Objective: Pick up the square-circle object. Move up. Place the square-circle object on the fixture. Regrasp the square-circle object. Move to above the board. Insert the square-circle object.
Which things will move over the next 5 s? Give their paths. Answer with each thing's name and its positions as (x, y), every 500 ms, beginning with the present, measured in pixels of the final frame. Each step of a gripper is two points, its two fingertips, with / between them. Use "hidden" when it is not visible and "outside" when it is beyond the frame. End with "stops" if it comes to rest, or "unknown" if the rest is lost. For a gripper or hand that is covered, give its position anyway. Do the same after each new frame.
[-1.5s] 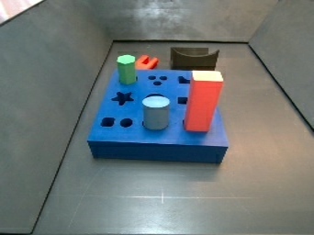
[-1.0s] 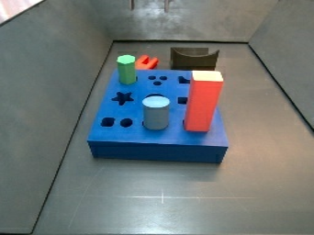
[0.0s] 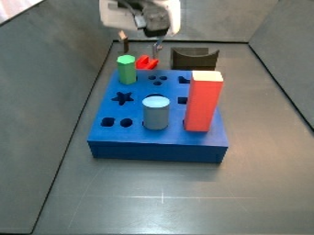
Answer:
red two-pronged square-circle peg: (145, 64) (145, 64) (145, 64) (145, 64) (145, 64) (143, 56) (141, 42) (139, 19) hidden hidden hidden
gripper: (155, 59)/(129, 54) (151, 72)/(126, 67) (144, 73)/(133, 70) (145, 73)/(134, 71) (147, 73)/(135, 71) (147, 65)/(135, 63) (147, 49)/(135, 47) (147, 26)/(133, 25) (148, 5)/(134, 5) outside outside

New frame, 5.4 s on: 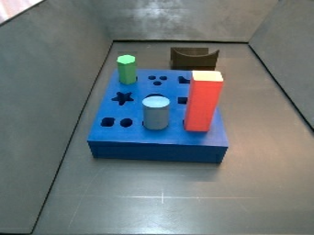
red two-pronged square-circle peg: hidden (193, 1) (196, 4) (197, 6) (195, 29) (195, 51) (195, 55) stops
gripper: outside (200, 5)/(184, 7) (208, 6)/(193, 7) (208, 6)/(193, 7) (204, 31)/(190, 31) (202, 54)/(189, 53) (208, 56)/(184, 55) (215, 41)/(184, 40) (220, 18)/(187, 17) (226, 2)/outside (225, 3)/outside

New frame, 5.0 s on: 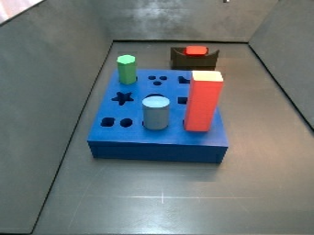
red two-pronged square-circle peg: (195, 55) (195, 55) (195, 55) (195, 55) (195, 55) (195, 55) (195, 55) (195, 55) (195, 55) (195, 38) (196, 15)
gripper: (225, 3)/outside (223, 2)/outside outside outside outside (213, 13)/(181, 12) (209, 36)/(179, 36) (207, 51)/(179, 52) (208, 52)/(180, 53) (202, 42)/(189, 41) (205, 15)/(191, 14)

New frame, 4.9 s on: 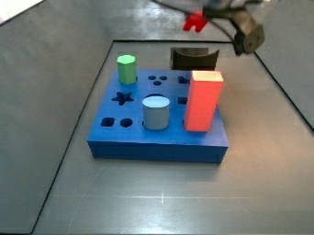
red two-pronged square-circle peg: (196, 19) (195, 0) hidden hidden hidden hidden (157, 4) (142, 13) (127, 22) (129, 45) (130, 68)
gripper: (205, 22)/(191, 21) outside outside outside outside outside outside outside (145, 12)/(117, 9) (142, 38)/(113, 36) (146, 64)/(120, 63)

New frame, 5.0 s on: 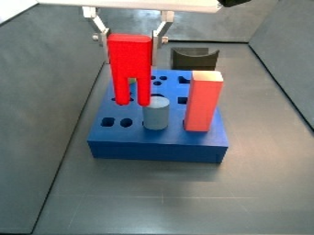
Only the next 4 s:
red two-pronged square-circle peg: (130, 68) (124, 76) (117, 85) (110, 93) (111, 97) (111, 99) (115, 97) (111, 105) (124, 111)
blue board with shaped holes: (158, 115) (158, 115) (158, 115) (158, 115) (158, 115) (157, 116) (158, 112) (154, 111) (165, 108)
grey-blue oval peg: (156, 113) (156, 113) (155, 113) (155, 113) (155, 113) (155, 113) (156, 109) (152, 108) (163, 107)
salmon rectangular block: (203, 101) (203, 101) (203, 101) (203, 101) (203, 101) (202, 102) (202, 98) (197, 97) (208, 93)
gripper: (146, 64)/(120, 63) (131, 62)/(105, 61) (128, 82)/(103, 81) (126, 90)/(102, 88) (127, 93)/(104, 91) (126, 96)/(103, 95) (133, 89)/(112, 88) (125, 103)/(104, 103) (139, 109)/(118, 109)

